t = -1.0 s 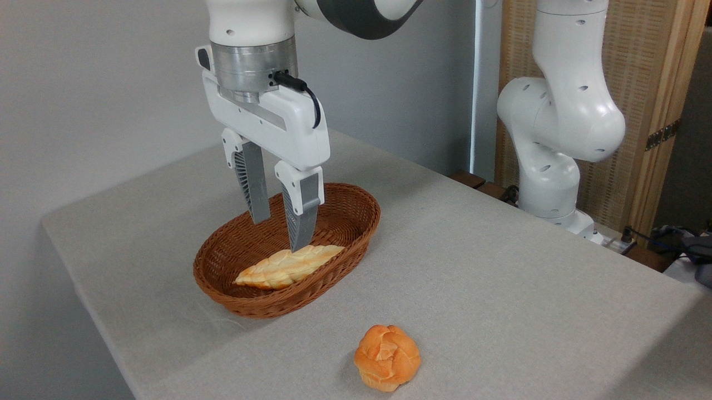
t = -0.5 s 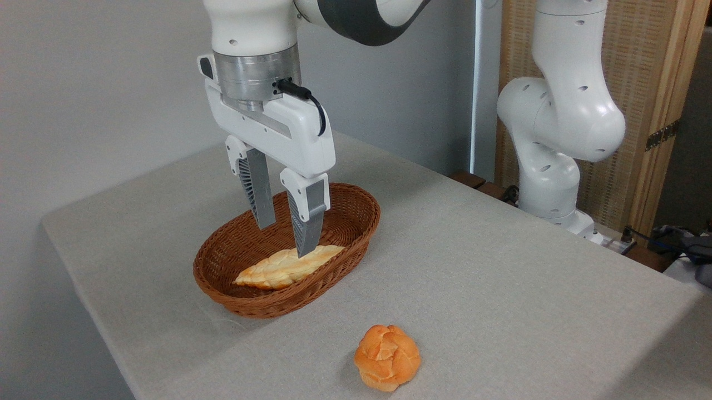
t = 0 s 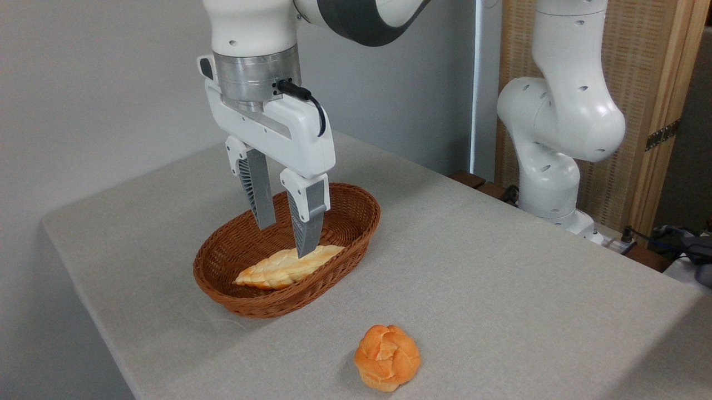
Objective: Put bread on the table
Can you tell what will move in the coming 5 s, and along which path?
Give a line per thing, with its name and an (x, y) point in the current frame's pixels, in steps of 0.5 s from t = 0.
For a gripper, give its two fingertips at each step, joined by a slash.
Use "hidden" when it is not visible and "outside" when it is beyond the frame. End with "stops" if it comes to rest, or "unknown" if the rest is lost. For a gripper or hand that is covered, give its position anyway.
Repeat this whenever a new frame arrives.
robot gripper: (267, 227)/(305, 257) (273, 226)/(310, 256) (274, 226)/(312, 256) (275, 228)/(314, 254) (270, 222)/(310, 244) (271, 236)/(308, 256) (279, 248)/(315, 268) (286, 255)/(323, 275) (288, 258)/(321, 276) (294, 261)/(314, 272) (295, 259)/(314, 271)

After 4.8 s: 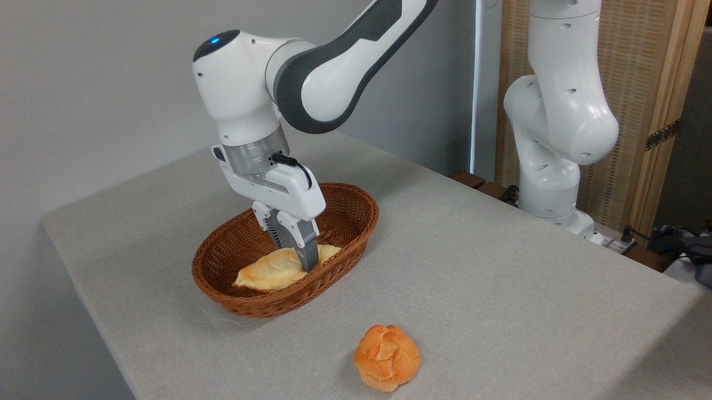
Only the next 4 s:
long pale bread loaf: (283, 268) (293, 267) (303, 267) (315, 269) (333, 281) (351, 293) (365, 302) stops
robot gripper: (293, 260)/(310, 271) (299, 258)/(320, 270) (305, 255)/(330, 269) (311, 253)/(340, 268) (317, 251)/(352, 267) (323, 248)/(363, 266) (322, 243)/(365, 263) (290, 227)/(330, 253) (270, 217)/(309, 247)

